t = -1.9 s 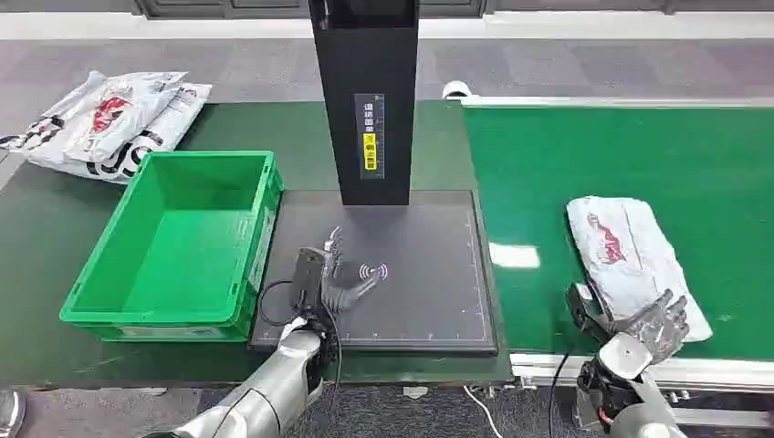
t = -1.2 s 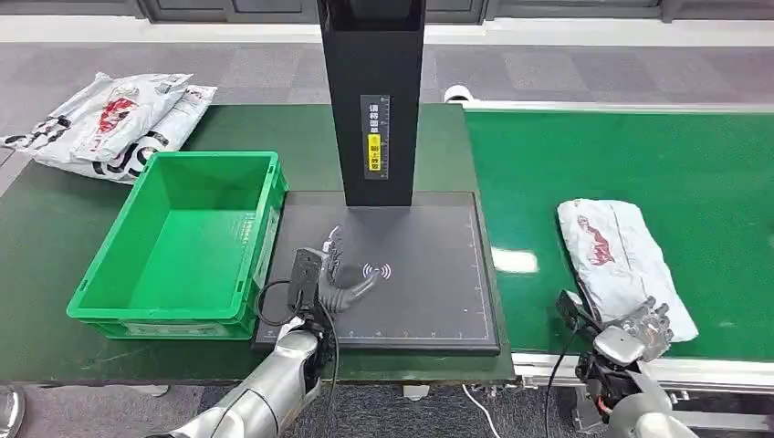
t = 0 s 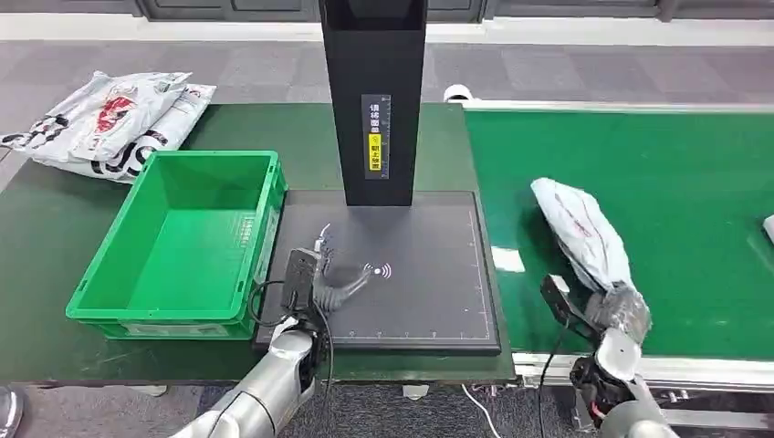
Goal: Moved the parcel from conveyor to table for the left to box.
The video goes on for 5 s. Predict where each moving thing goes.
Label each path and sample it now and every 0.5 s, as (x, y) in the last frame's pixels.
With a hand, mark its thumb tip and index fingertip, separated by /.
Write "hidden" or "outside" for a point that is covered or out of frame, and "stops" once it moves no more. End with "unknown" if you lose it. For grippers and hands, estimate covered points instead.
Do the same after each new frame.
white parcel with red logo: (587, 242) (498, 209) (381, 235) (394, 240) (406, 245) (419, 248) (389, 246) (319, 214) (240, 163) (196, 224) (189, 238)
large white parcel with faded logo: (770, 230) (767, 233) (764, 238) (762, 243) (761, 249) (759, 254) (754, 257) (748, 259) (743, 262) (741, 266) (737, 270)
left robot hand: (370, 271)/(329, 225) (364, 264)/(323, 215) (356, 252)/(307, 202) (375, 257)/(348, 216) (394, 263)/(388, 231) (412, 269)/(418, 244) (384, 259)/(383, 235) (303, 211)/(286, 188) (195, 152)/(165, 137) (178, 209)/(148, 198) (198, 215)/(164, 200)
right robot hand: (599, 294)/(620, 283) (568, 220)/(583, 206) (446, 259)/(461, 242) (445, 265)/(457, 244) (443, 270)/(452, 247) (444, 277)/(452, 251) (436, 286)/(457, 246) (439, 289)/(474, 243) (472, 283)/(511, 250) (542, 285)/(585, 258) (565, 288)/(613, 262)

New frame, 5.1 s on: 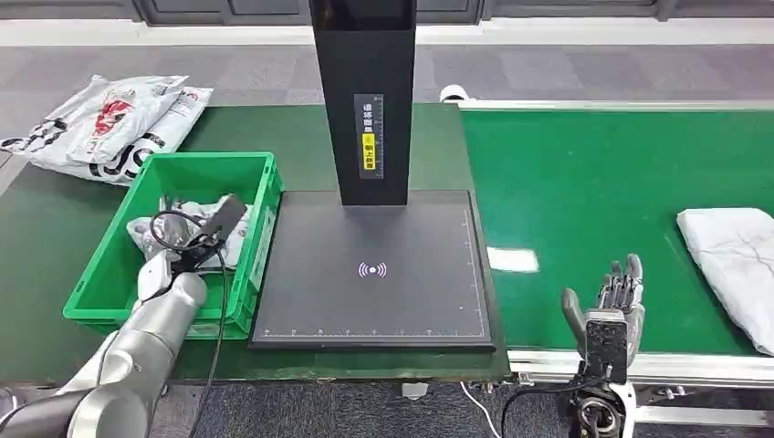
large white parcel with faded logo: (737, 271) (733, 272) (730, 273) (726, 275) (721, 276) (715, 276) (711, 277) (706, 278) (699, 278) (686, 276) (672, 274)
left robot hand: (203, 213)/(168, 197) (184, 155)/(143, 137) (258, 148)/(253, 117) (288, 163)/(284, 134) (291, 163)/(286, 133) (301, 171)/(290, 141) (333, 218)/(306, 181) (355, 255)/(319, 210) (362, 268)/(324, 220) (359, 272)/(322, 223) (355, 273)/(317, 226)
right robot hand: (567, 289)/(616, 263) (572, 289)/(624, 265) (600, 295)/(672, 289) (613, 304)/(687, 301) (612, 306)/(688, 303) (611, 303)/(692, 300) (642, 311)/(729, 309) (663, 327)/(744, 321) (663, 344)/(731, 329) (649, 339)/(697, 320) (632, 329)/(658, 307)

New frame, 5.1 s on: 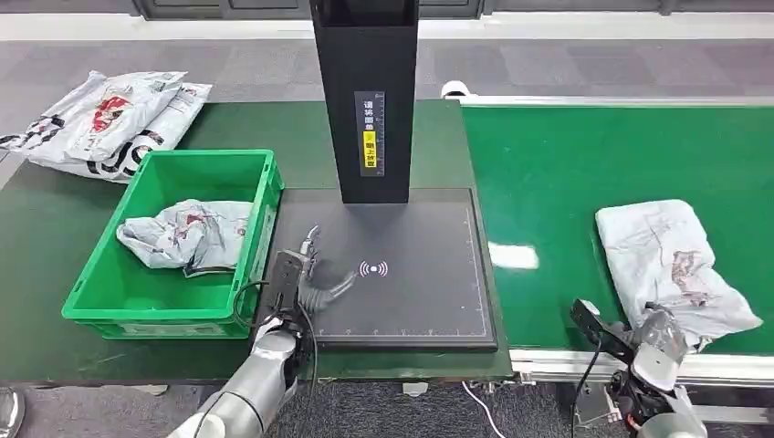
large white parcel with faded logo: (670, 273) (653, 271) (593, 256) (531, 240) (427, 241) (404, 251) (398, 259) (386, 278) (395, 285) (405, 291) (390, 265)
left robot hand: (354, 273)/(317, 226) (350, 273)/(312, 226) (350, 269)/(312, 221) (351, 264)/(312, 216) (357, 254)/(318, 203) (349, 257)/(312, 199) (337, 242)/(291, 193) (309, 229)/(257, 193) (349, 257)/(326, 228) (390, 285)/(394, 262) (378, 252)/(382, 226)
right robot hand: (630, 328)/(653, 305) (624, 323)/(646, 307) (577, 286)/(597, 268) (527, 246)/(545, 225) (392, 244)/(409, 226) (356, 268)/(368, 248) (349, 277)/(367, 250) (418, 244)/(464, 197) (448, 235)/(491, 194) (479, 225)/(518, 191) (490, 229)/(528, 197)

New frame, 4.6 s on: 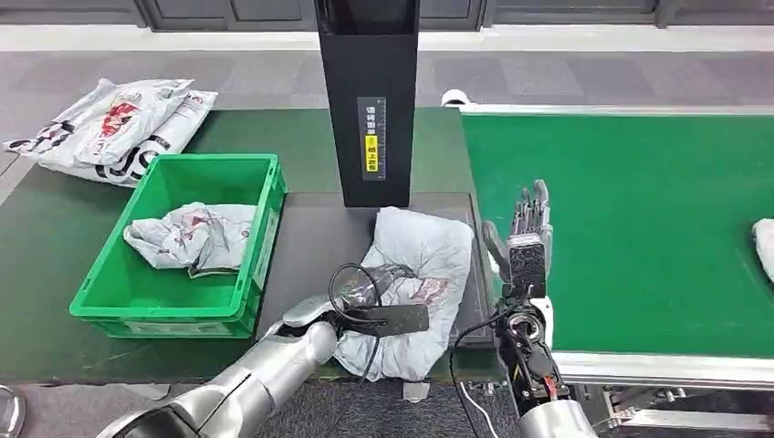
large white parcel with faded logo: (408, 293) (383, 255) (359, 217) (312, 194) (251, 190) (228, 187) (230, 186) (228, 186) stops
crumpled white parcel with red logo: (766, 247) (763, 249) (760, 252) (756, 255) (753, 259) (750, 263) (746, 268) (742, 272) (738, 275) (734, 277) (729, 280)
left robot hand: (400, 293)/(412, 271) (370, 237)/(372, 210) (340, 182)/(331, 149) (275, 165)/(258, 131) (204, 190)/(178, 165) (189, 191)/(160, 162) (211, 139)/(171, 106) (243, 124)/(200, 86) (282, 151)/(245, 102) (307, 173)/(276, 120) (334, 196)/(307, 144)
right robot hand: (487, 223)/(525, 190) (490, 231)/(529, 200) (493, 240)/(534, 209) (514, 251)/(557, 223) (544, 269)/(590, 239) (575, 277)/(627, 248) (592, 277)/(651, 251) (598, 279)/(660, 255) (603, 282)/(665, 259) (607, 285)/(669, 262) (593, 286)/(652, 264)

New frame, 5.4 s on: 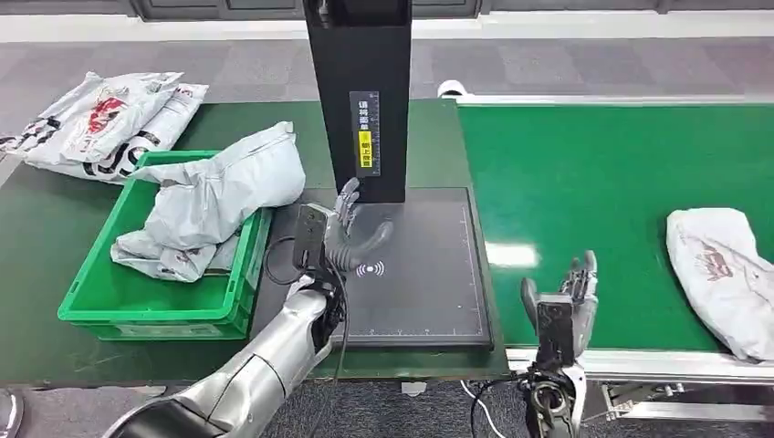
crumpled white parcel with red logo: (724, 282) (720, 284) (715, 285) (708, 286) (702, 286) (695, 287) (683, 288) (669, 289) (639, 266) (537, 183) (430, 224)
left robot hand: (391, 224)/(357, 179) (394, 243)/(360, 191) (389, 254)/(354, 202) (384, 259)/(348, 209) (382, 262)/(345, 211) (380, 265)/(341, 214) (376, 265)/(339, 215) (377, 265)/(341, 214) (371, 262)/(334, 213) (360, 257)/(319, 207) (359, 244)/(316, 194)
right robot hand: (527, 279)/(576, 259) (526, 275)/(584, 242) (586, 291)/(655, 267) (621, 309)/(695, 290) (630, 325)/(702, 305) (640, 341)/(709, 321) (644, 340)/(697, 323) (641, 337)/(675, 330) (628, 318)/(658, 309) (561, 252)/(583, 237) (441, 292)/(456, 271)

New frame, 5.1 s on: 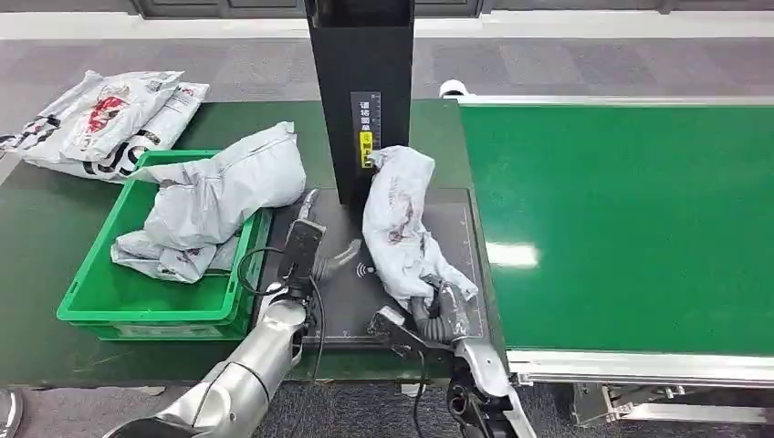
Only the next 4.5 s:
crumpled white parcel with red logo: (409, 232) (387, 237) (395, 241) (403, 252) (410, 262) (411, 272) (379, 222) (333, 176) (261, 165) (209, 174)
left robot hand: (359, 241)/(316, 191) (313, 211)/(252, 173) (331, 233)/(276, 183) (369, 267)/(343, 216) (394, 284)/(393, 245) (396, 285)/(396, 256) (352, 202)/(342, 175) (300, 144)/(282, 115) (231, 145)/(206, 118) (194, 189)/(170, 169)
right robot hand: (417, 300)/(431, 278) (410, 294)/(404, 267) (417, 282)/(443, 236) (430, 255)/(476, 206) (434, 241)/(476, 195) (431, 249)/(470, 202) (434, 263)/(476, 221) (452, 268)/(498, 229) (505, 273)/(562, 242) (525, 292)/(585, 257)

